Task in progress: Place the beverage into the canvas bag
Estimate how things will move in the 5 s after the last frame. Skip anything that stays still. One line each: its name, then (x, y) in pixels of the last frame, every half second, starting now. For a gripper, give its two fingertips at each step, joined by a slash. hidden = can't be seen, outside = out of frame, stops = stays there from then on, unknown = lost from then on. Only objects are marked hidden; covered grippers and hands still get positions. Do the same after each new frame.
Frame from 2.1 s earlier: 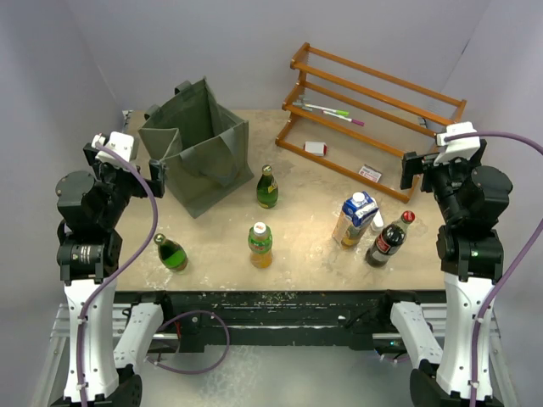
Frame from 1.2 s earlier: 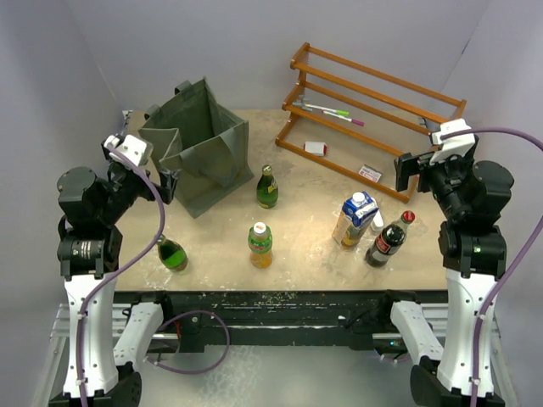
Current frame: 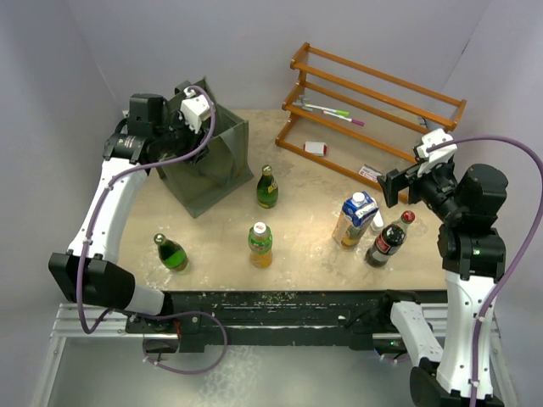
olive green canvas bag: (199, 150) (208, 167) (208, 175) stops
orange drink bottle with green label: (260, 246) (260, 246) (260, 246) (260, 246) (260, 246) (260, 246) (260, 246) (258, 232) (248, 197) (224, 138) (199, 124)
robot's left gripper: (202, 143)/(210, 151) (211, 157)/(211, 157) (212, 162)/(218, 167) (213, 149)/(228, 176) (259, 200)/(258, 231) (267, 221)/(265, 244) (264, 218)/(263, 241) (258, 220)/(258, 227) (234, 178)/(236, 188) (194, 116)/(202, 126) (179, 98)/(188, 105)
robot's right gripper: (379, 175)/(414, 156) (378, 179)/(413, 160) (372, 183)/(403, 163) (370, 187)/(400, 168) (368, 178)/(397, 159) (363, 181)/(391, 163) (363, 183)/(391, 165) stops

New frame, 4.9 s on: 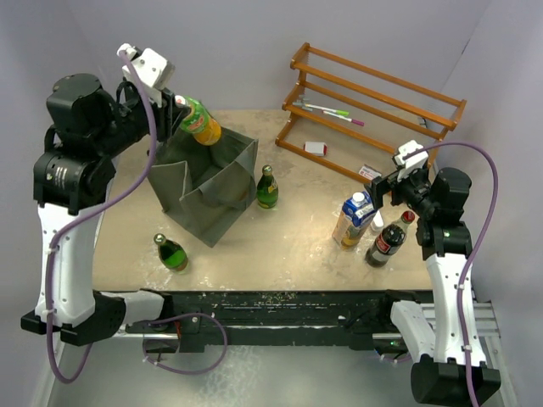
orange drink bottle with green label: (199, 121) (203, 144) (208, 154) (209, 159) (209, 160) (206, 159) hidden hidden hidden (205, 160) (206, 161)
robot's left gripper: (178, 98)/(188, 105) (194, 119)/(201, 124) (204, 129)/(211, 133) (207, 140)/(214, 144) (201, 137)/(218, 146) (192, 124)/(220, 139) (214, 108)/(237, 140) (272, 150)/(281, 181) (285, 148)/(295, 175) (272, 150)/(283, 177) (268, 163)/(275, 182)

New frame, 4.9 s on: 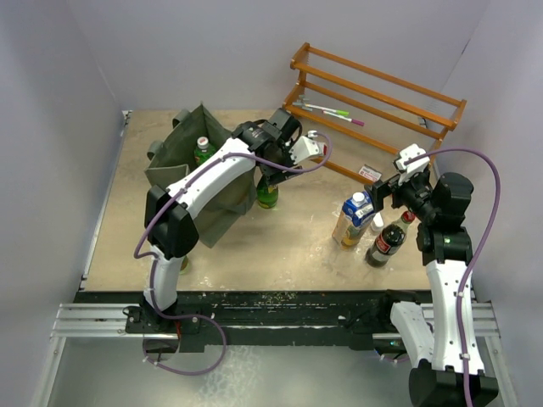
olive green canvas bag: (204, 176) (202, 176) (206, 176) (225, 179) (230, 197) (230, 202) stops
orange drink bottle with green label: (206, 160) (208, 162) (214, 163) hidden hidden (240, 187) stops
green glass bottle: (267, 189) (267, 189) (276, 191) (284, 192) (283, 192) (284, 192) (284, 192) (284, 191) (286, 188) (280, 162) (231, 152)
robot's left gripper: (268, 162)/(276, 182) (268, 169)/(272, 178) (278, 171)/(280, 180) (290, 160)/(291, 168) (285, 185)/(285, 185) (287, 161)/(292, 181) (281, 161)/(291, 182) (285, 171)/(290, 181) (288, 173)/(291, 179) (283, 139)/(285, 149) (223, 117)/(228, 129)

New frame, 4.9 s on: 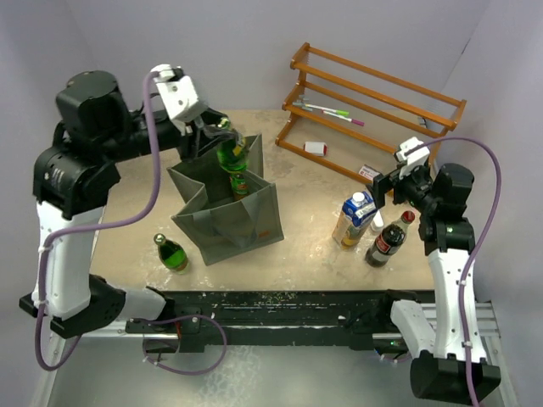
olive green canvas bag: (228, 202) (228, 202) (228, 202) (230, 202) (233, 201) (237, 200) stops
green glass bottle: (232, 150) (227, 165) (224, 179) (224, 190) (235, 193) (246, 197) (259, 208) (260, 209) hidden hidden (255, 215)
robot's left gripper: (229, 117)/(234, 129) (227, 132)/(231, 142) (229, 148)/(233, 158) (227, 168)/(229, 178) (238, 185)/(239, 194) (256, 184)/(255, 193) (270, 188)/(270, 196) (276, 194)/(276, 202) (275, 199)/(274, 207) (278, 193)/(276, 210) (274, 183)/(270, 212)
robot's right gripper: (367, 182)/(396, 165) (317, 158)/(335, 131) (259, 170)/(270, 146) (248, 176)/(257, 160) (266, 171)/(267, 169) (271, 165)/(271, 165) (276, 167)/(276, 167) (276, 168)/(276, 168) (275, 172)/(279, 167) (282, 176)/(295, 158) (296, 169)/(312, 150)

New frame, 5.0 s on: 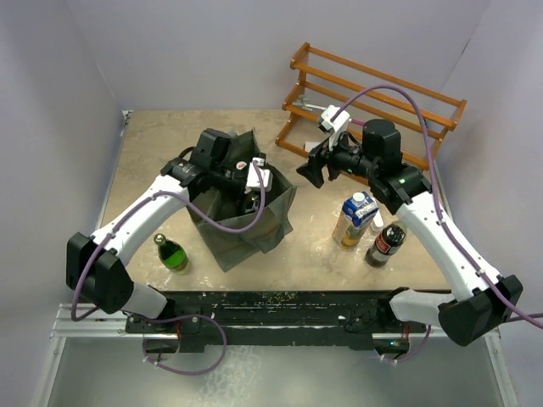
blue and orange juice carton: (355, 220) (355, 220) (355, 220) (355, 220) (349, 216) (337, 168) (307, 141) (273, 142) (254, 155) (249, 159) (244, 163)
robot's left gripper: (274, 182)/(270, 212) (259, 157)/(259, 193) (244, 151)/(247, 188) (227, 142)/(236, 180) (214, 145)/(226, 181) (217, 150)/(228, 182) (226, 172)/(229, 183) (222, 177)/(227, 194) (219, 178)/(223, 195) (219, 180)/(223, 194) (209, 173)/(215, 195)
robot's right gripper: (297, 169)/(313, 150) (334, 193)/(356, 168) (348, 217)/(370, 193) (349, 218)/(362, 202) (346, 218)/(358, 201) (338, 164)/(352, 144) (313, 120)/(326, 99) (257, 133)/(264, 110) (241, 142)/(246, 121) (241, 142)/(246, 120) (238, 146)/(241, 125)

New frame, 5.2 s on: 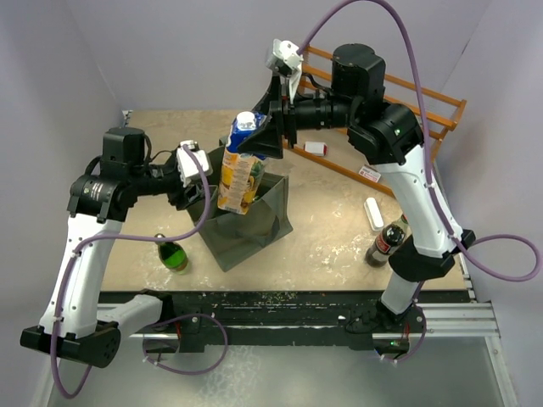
blue and orange juice carton: (243, 165) (243, 162) (253, 164) (265, 159) (259, 162) (243, 172) (230, 182) (230, 194) (232, 202) (234, 206) (235, 207)
robot's left gripper: (204, 170)/(211, 193) (205, 174)/(208, 194) (210, 183)/(210, 201) (207, 201)/(207, 202) (208, 211)/(208, 212) (211, 211)/(211, 212) (211, 211)/(211, 211) (210, 212)/(210, 212) stops
robot's right gripper: (237, 144)/(240, 123) (229, 142)/(235, 124) (240, 147)/(249, 131) (254, 137)/(267, 121) (243, 143)/(255, 127) (227, 155)/(236, 138) (209, 165)/(217, 150) (206, 183)/(214, 168) (208, 197)/(216, 182) (209, 202)/(217, 187) (210, 203)/(217, 188)

